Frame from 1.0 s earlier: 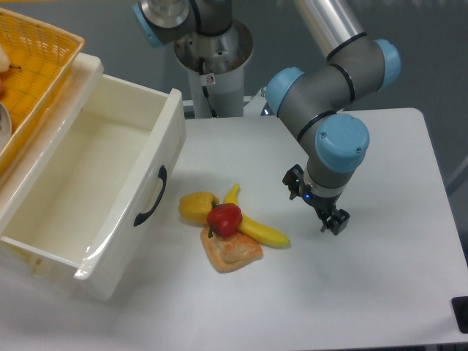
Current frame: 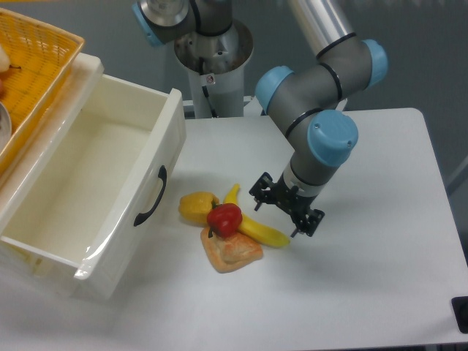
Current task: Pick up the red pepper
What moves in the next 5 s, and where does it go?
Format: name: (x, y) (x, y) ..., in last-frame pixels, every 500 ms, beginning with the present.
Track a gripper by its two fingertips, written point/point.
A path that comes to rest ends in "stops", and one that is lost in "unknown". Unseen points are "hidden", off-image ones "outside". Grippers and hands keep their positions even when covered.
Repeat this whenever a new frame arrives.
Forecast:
red pepper: (224, 219) (224, 219) (224, 220) (223, 221) (205, 226) (179, 233) (173, 227) (170, 224) stops
triangular pastry: (230, 249) (230, 249) (230, 249) (230, 249) (226, 256) (222, 265) stops
gripper: (294, 234)/(260, 210) (260, 227)/(230, 202) (248, 231)/(221, 204) (240, 228)/(214, 201) (232, 225)/(216, 208) (238, 223)/(232, 217) (239, 232)/(221, 212) (230, 240)/(202, 215) (212, 240)/(183, 216) (209, 231)/(179, 210) (198, 229)/(167, 209)

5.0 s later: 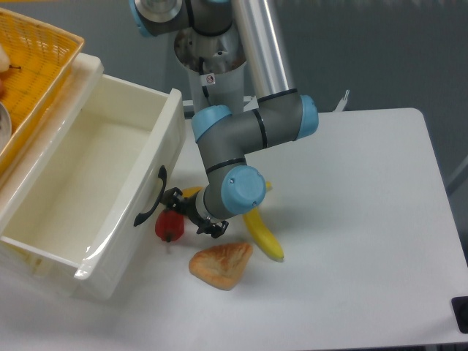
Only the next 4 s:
red pepper: (170, 224) (170, 226) (169, 227) (169, 227) (169, 227) (170, 228) (178, 230) (206, 239) (244, 246)
gripper: (198, 229)/(167, 209) (191, 230)/(160, 211) (187, 233)/(156, 213) (187, 233)/(157, 214) (184, 232)/(159, 216) (179, 229)/(163, 219) (183, 230)/(171, 222) (210, 238)/(198, 232) (248, 246)/(240, 242)

